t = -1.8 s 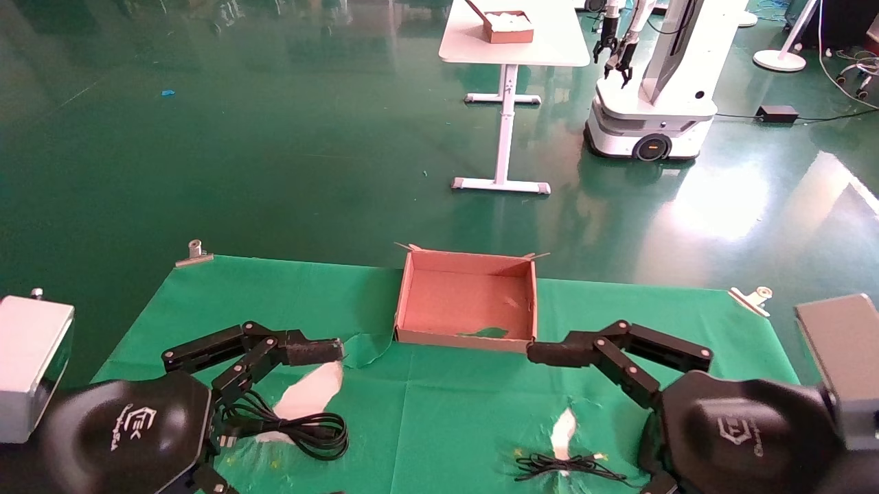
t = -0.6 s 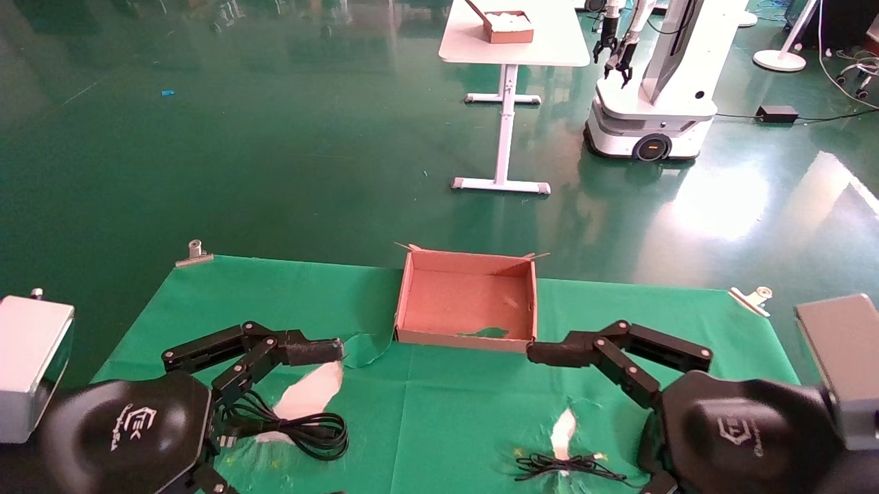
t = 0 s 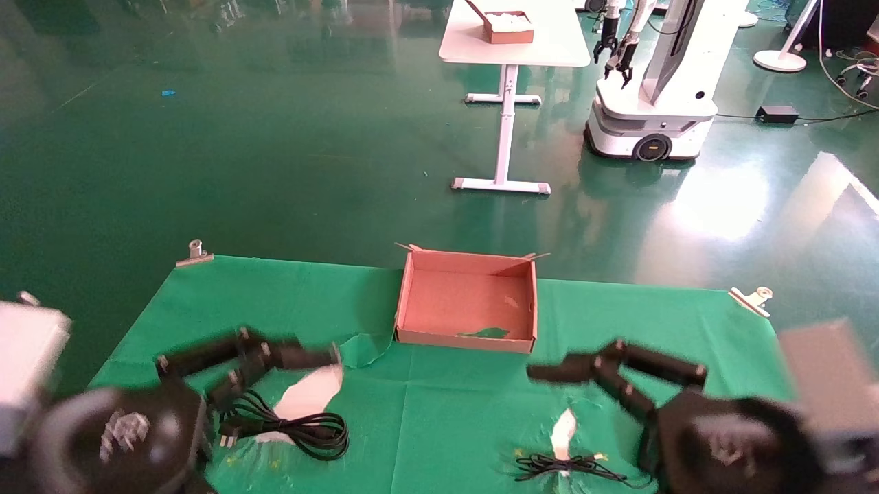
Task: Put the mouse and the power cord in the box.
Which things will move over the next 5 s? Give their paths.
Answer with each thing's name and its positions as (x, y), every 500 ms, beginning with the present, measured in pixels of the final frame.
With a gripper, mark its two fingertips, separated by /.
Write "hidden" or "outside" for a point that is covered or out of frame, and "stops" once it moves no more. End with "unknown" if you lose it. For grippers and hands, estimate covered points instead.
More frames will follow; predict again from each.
black coiled power cord: (284, 428) (284, 428) (284, 428) (285, 427) (286, 425) (286, 425) (287, 424) (288, 422) (288, 416) (289, 409) (290, 408)
robot's left gripper: outside/(340, 425) outside/(300, 457) (289, 486)/(292, 422) (294, 442)/(297, 388) (294, 434)/(298, 382) (294, 434)/(298, 382) (294, 434)/(298, 382) (294, 434)/(298, 382) (296, 430)/(299, 386) (299, 419)/(301, 397) (300, 413)/(301, 403)
robot's right gripper: outside/(547, 393) outside/(569, 427) outside/(570, 420) (580, 489)/(586, 405) outside/(598, 422) (573, 468)/(569, 407) (563, 473)/(559, 414) (562, 472)/(559, 414) (560, 468)/(557, 418) (554, 454)/(553, 428) (555, 450)/(554, 442)

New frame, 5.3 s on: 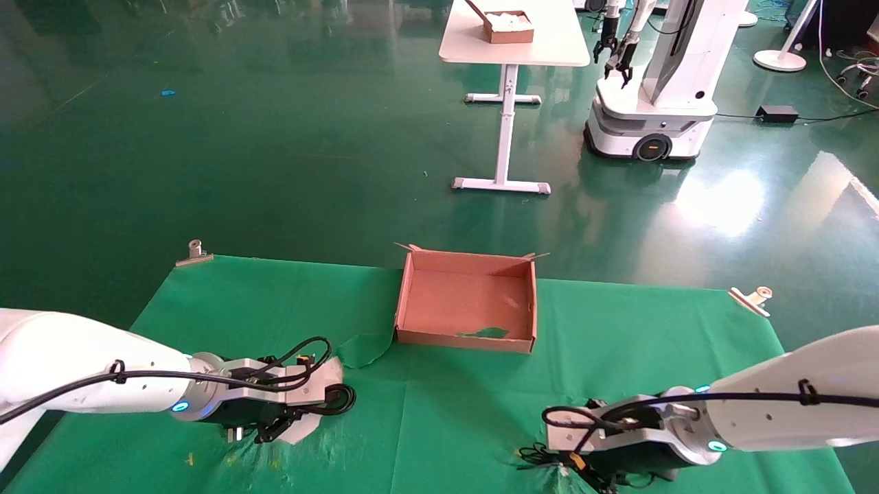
black coiled power cord: (290, 408) (290, 408) (290, 408) (291, 400) (306, 347) (377, 311) (458, 291) (481, 296) (494, 319) stops
black wired mouse: (662, 446) (662, 446) (662, 446) (660, 440) (653, 416) (678, 386) (710, 353) (695, 318) (689, 316) (554, 305) (459, 314)
robot's left gripper: (300, 412)/(301, 404) (300, 412)/(301, 404) (300, 412)/(301, 404) (301, 411)/(301, 402) (326, 346)/(325, 338) (443, 264)/(442, 255) (469, 290)/(470, 282) (470, 295)/(473, 282) (434, 269)/(436, 242) (325, 237)/(319, 192) (314, 241)/(307, 191)
robot's right gripper: (556, 449)/(556, 445) (556, 454)/(555, 442) (556, 456)/(555, 440) (554, 425)/(554, 419) (583, 336)/(584, 333) (666, 245)/(668, 242) (726, 215)/(728, 212) (733, 213)/(735, 210) (697, 202)/(699, 199) (534, 194)/(536, 190) (445, 247)/(445, 245)

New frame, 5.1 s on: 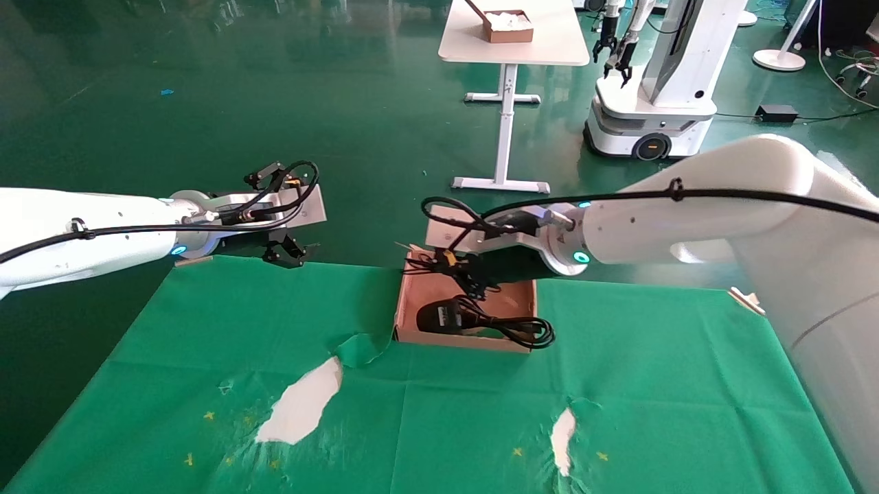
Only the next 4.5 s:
robot's left gripper: (314, 241)/(307, 190) (313, 241)/(306, 190) (313, 241)/(306, 191) (313, 241)/(306, 191) (328, 264)/(318, 214) (371, 321)/(353, 271) (394, 355)/(372, 299) (382, 397)/(364, 321) (330, 493)/(329, 370) outside/(327, 373)
robot's right gripper: (448, 253)/(448, 250) (456, 256)/(457, 252) (455, 267)/(459, 250) (450, 298)/(465, 261) (461, 325)/(484, 272) (487, 366)/(509, 294) (527, 450)/(538, 342) (536, 472)/(543, 354) stops

